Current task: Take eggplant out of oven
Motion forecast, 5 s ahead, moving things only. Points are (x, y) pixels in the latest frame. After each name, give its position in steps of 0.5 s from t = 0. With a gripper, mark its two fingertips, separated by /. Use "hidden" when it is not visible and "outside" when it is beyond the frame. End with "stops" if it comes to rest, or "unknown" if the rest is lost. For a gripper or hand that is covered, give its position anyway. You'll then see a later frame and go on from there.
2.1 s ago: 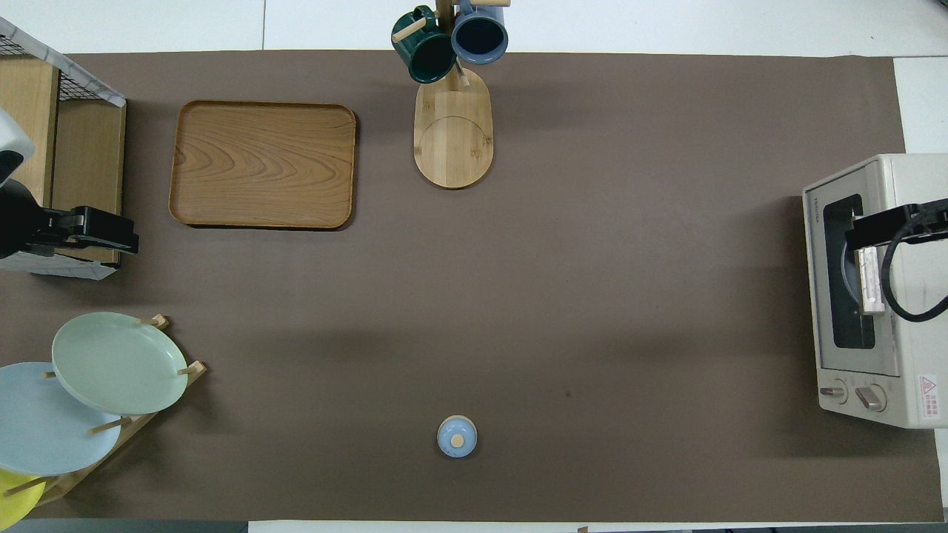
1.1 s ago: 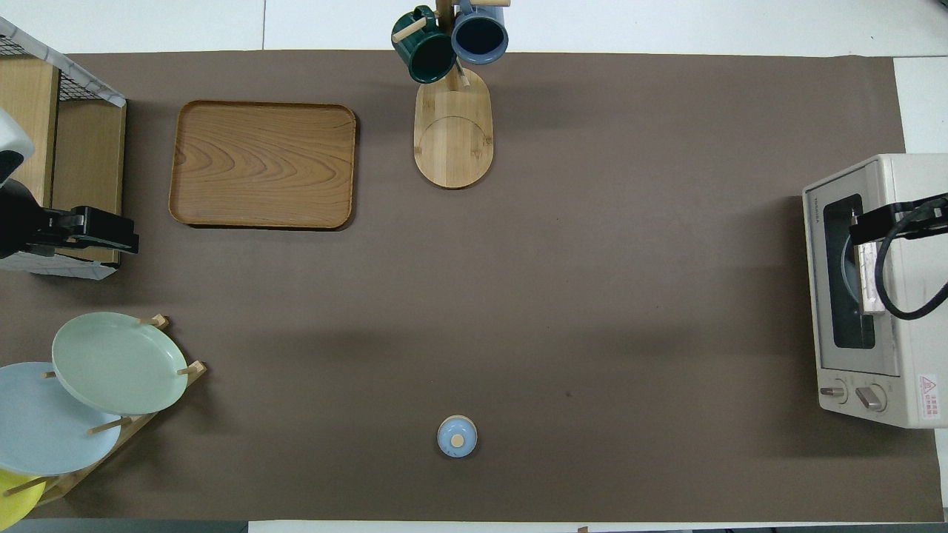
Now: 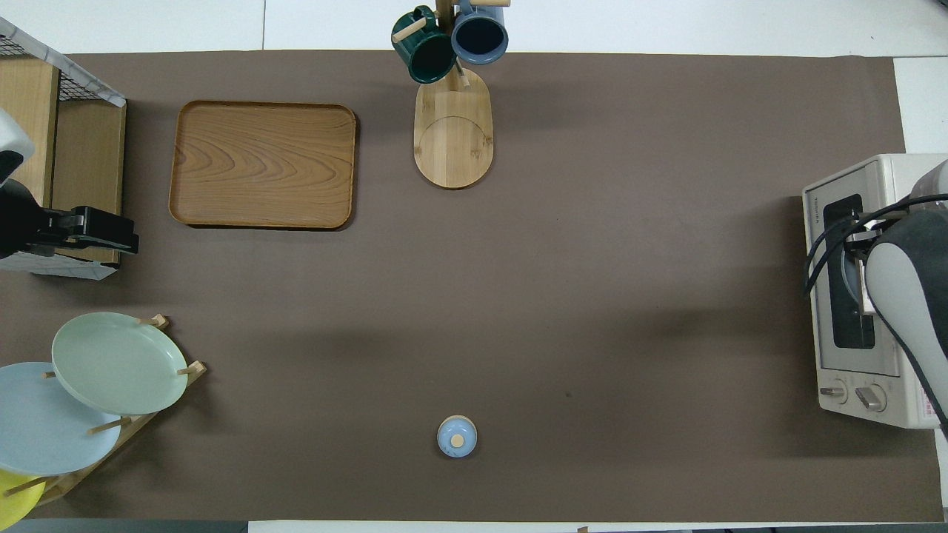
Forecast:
toaster oven door: (850, 271) (850, 271) (848, 271) (797, 275) (779, 276) (772, 278) stops
light blue plate: (886, 264) (886, 264) hidden hidden hidden hidden hidden hidden hidden (841, 262) (841, 268)
robot's right gripper: (871, 260)/(870, 260) (874, 270)/(873, 270) (848, 269)/(847, 269) (752, 270)/(752, 270) (718, 271)/(718, 271) (713, 272)/(713, 272) (706, 276)/(705, 276) (724, 269)/(695, 268) (815, 282)/(777, 277) (809, 288)/(774, 284) (803, 285)/(771, 286)

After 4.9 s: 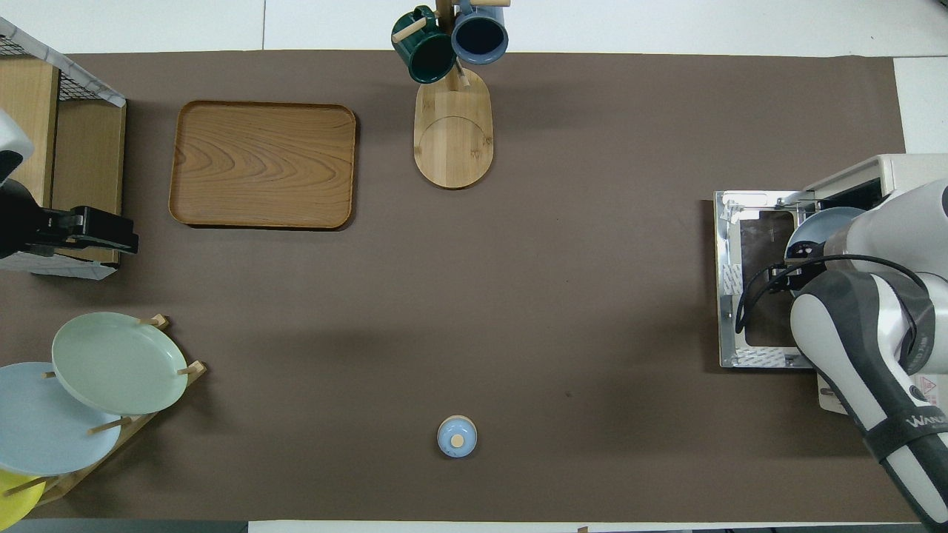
light blue plate: (838, 262) (846, 285) (806, 265) (728, 261) (565, 285) (452, 316) (447, 309) stops
purple eggplant: hidden hidden hidden hidden (575, 294) (457, 316) (446, 314) stops
robot's left gripper: (127, 241)/(48, 245) (127, 241)/(48, 245) (127, 241)/(48, 245) (127, 241)/(48, 245) (127, 241)/(48, 244) (127, 239)/(48, 243) (127, 235)/(47, 239) (168, 225)/(90, 243) (339, 229)/(281, 266) (436, 248)/(397, 292) (455, 271)/(424, 311)
robot's right gripper: (802, 286)/(769, 286) (792, 291)/(785, 292) (764, 283)/(762, 283) (644, 281)/(642, 281) (459, 305)/(458, 305) (399, 322)/(397, 322) (401, 296)/(375, 299) (552, 234)/(525, 233) (635, 254)/(634, 254) (688, 270)/(688, 270) (701, 275)/(701, 275)

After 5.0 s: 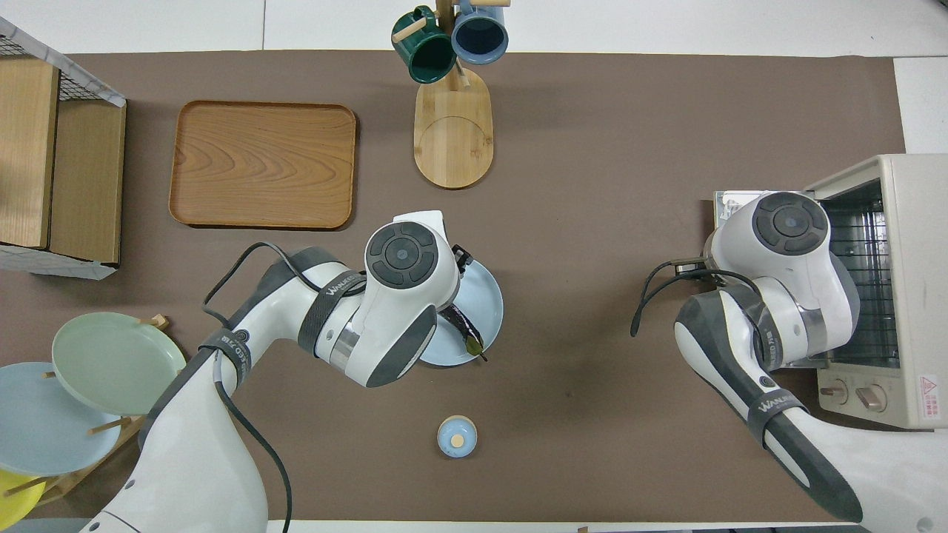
toaster oven door: (767, 278) (768, 278) (780, 276) (832, 271) (849, 271) stops
purple eggplant: (443, 314) (443, 313) (443, 300) (312, 214) (250, 185) (255, 168) stops
robot's left gripper: (454, 271)/(424, 312) (446, 283)/(429, 306) (424, 253)/(409, 269) (302, 175)/(283, 185) (255, 143)/(235, 151) (260, 147)/(241, 153) (268, 144)/(229, 153) (258, 122)/(205, 135) (210, 131)/(144, 145) (170, 197)/(93, 212) (171, 242)/(96, 251)
robot's right gripper: (702, 275)/(701, 275) (707, 272)/(707, 272) (746, 261)/(745, 262) (832, 255)/(832, 255) (871, 250)/(870, 250) (881, 234)/(868, 236) (907, 243)/(835, 250) (908, 236)/(830, 245) (909, 232)/(831, 240) (903, 231)/(824, 240) (913, 232)/(834, 240)

